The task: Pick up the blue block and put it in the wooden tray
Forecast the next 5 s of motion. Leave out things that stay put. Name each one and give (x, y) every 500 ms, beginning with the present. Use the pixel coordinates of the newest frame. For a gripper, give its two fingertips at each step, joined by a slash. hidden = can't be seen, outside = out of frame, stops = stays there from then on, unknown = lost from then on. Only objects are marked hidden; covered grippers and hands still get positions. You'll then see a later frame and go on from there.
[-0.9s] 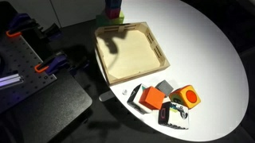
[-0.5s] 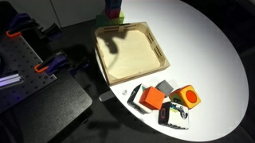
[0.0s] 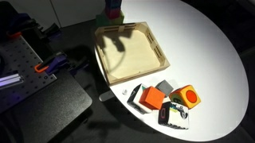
blue block: (113, 3) (113, 3) (113, 3) (113, 3) (113, 3) (113, 3) (113, 3) (113, 3) (113, 3) (113, 3) (116, 10)

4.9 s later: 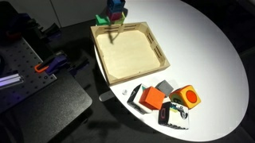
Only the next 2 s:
blue block: (116, 5) (118, 23) (131, 44) stops
magenta block: (114, 14) (114, 16) (115, 19) stops
black robot gripper: outside (116, 3)/(125, 2) (114, 15)/(122, 16) outside outside

